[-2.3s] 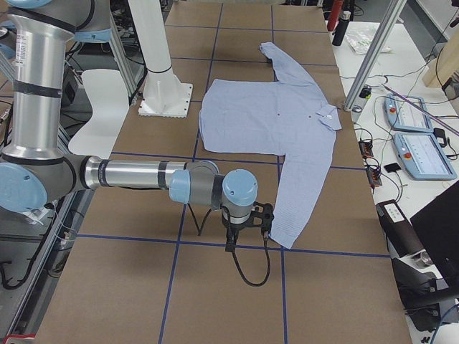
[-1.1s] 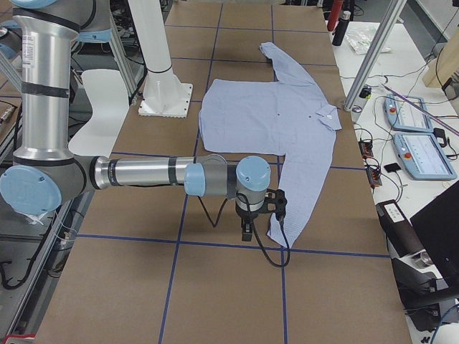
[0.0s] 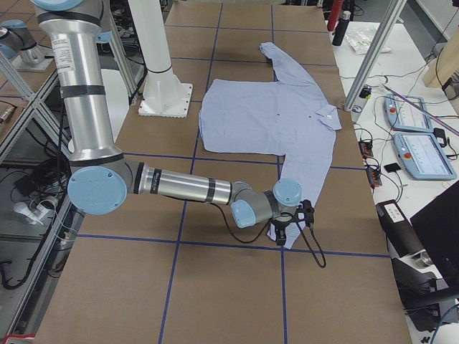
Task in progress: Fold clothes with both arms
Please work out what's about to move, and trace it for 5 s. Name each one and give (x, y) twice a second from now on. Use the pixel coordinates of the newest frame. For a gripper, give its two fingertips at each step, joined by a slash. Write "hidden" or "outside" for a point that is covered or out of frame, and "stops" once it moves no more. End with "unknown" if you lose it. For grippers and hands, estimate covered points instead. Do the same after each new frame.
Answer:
robot's right gripper: (276, 218)/(278, 240) (278, 215)/(280, 236) (276, 218)/(278, 239) (273, 222)/(275, 242) (272, 224)/(273, 243) (271, 227)/(272, 243) (273, 226)/(274, 241) (274, 227)/(275, 238) (279, 226)/(279, 227) (289, 208)/(289, 209) (308, 156)/(308, 157)

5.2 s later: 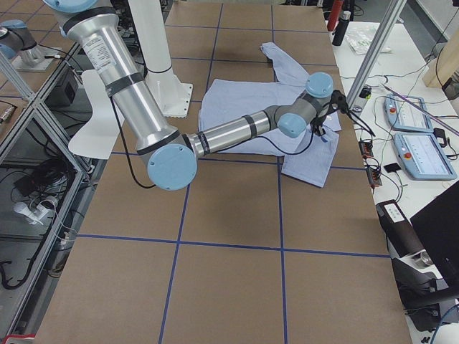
robot's right gripper: (313, 130)/(314, 131) (315, 92)/(316, 92) (312, 83)/(312, 84) (304, 84)/(305, 84) (296, 89)/(296, 90) (292, 96)/(293, 96) (288, 90)/(294, 95) (288, 87)/(296, 96) (295, 94)/(298, 107) (295, 100)/(297, 112) (293, 98)/(295, 110)

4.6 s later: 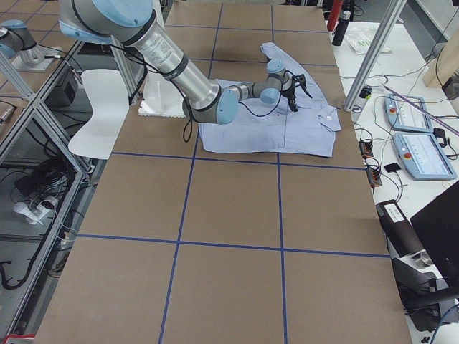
robot's left gripper: outside outside outside outside outside outside outside/(272, 3) (269, 11)/(272, 17) (263, 30)/(267, 35) (262, 37)/(267, 43) (264, 41)/(268, 47)
robot's right gripper: (295, 99)/(296, 111) (293, 97)/(295, 109) (293, 92)/(295, 104) (295, 88)/(297, 99) (289, 80)/(292, 91) (287, 70)/(289, 82) (288, 67)/(289, 78) (290, 78)/(292, 88) (291, 91)/(296, 103) (290, 103)/(294, 117) (287, 112)/(291, 127)

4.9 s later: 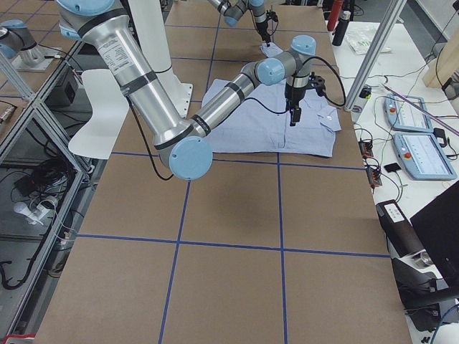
robot's left gripper: (264, 41)/(268, 47) (264, 43)/(267, 48) (264, 45)/(267, 48) (266, 47)/(266, 47) (270, 42)/(270, 42) (284, 28)/(284, 29) (293, 25)/(293, 25) (301, 31)/(301, 31) (303, 48)/(304, 48) (301, 63)/(301, 63) (288, 79)/(288, 79)
robot's right gripper: (288, 111)/(292, 126) (285, 113)/(289, 128) (281, 117)/(285, 132) (272, 124)/(276, 139) (260, 132)/(262, 147) (248, 141)/(249, 157) (240, 143)/(240, 159) (236, 137)/(236, 154) stops

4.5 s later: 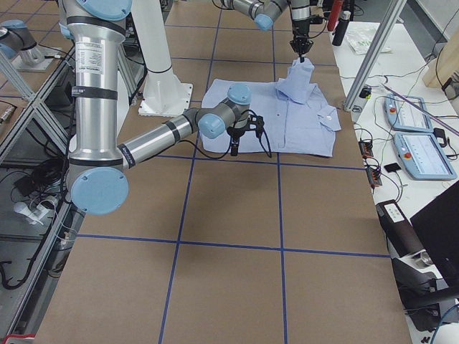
robot's left gripper: (301, 63)/(301, 63) (288, 79)/(288, 79) (285, 94)/(285, 94) (288, 95)/(288, 96) (283, 101)/(283, 101) (277, 107)/(277, 107) (270, 111)/(270, 112) (266, 112)/(261, 116) (268, 107)/(257, 114) (270, 99)/(261, 106) (263, 75)/(256, 81)
robot's right gripper: (235, 138)/(234, 155) (235, 139)/(234, 156) (235, 141)/(234, 158) (235, 141)/(234, 158) (236, 141)/(235, 158) (236, 140)/(235, 157) (236, 140)/(235, 157) (236, 140)/(235, 157) (236, 139)/(235, 156) (234, 131)/(233, 148) (227, 126)/(226, 142)

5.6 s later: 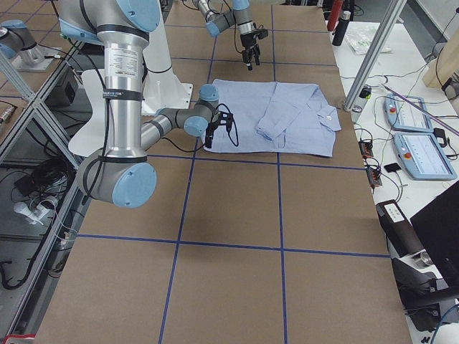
robot's left gripper: (258, 66)/(251, 71) (258, 66)/(251, 71) (257, 66)/(250, 71) (258, 66)/(250, 71) (258, 66)/(251, 71) (257, 66)/(250, 71) (254, 65)/(249, 72) (236, 65)/(233, 72) (220, 72)/(220, 79) (218, 75)/(219, 82) (218, 78)/(219, 83)
robot's right gripper: (212, 133)/(210, 147) (208, 138)/(205, 152) (207, 143)/(205, 154) (205, 145)/(203, 154) (204, 147)/(203, 151) (204, 147)/(204, 148) (206, 143)/(206, 143) (208, 138)/(208, 138) (208, 136)/(208, 137) stops

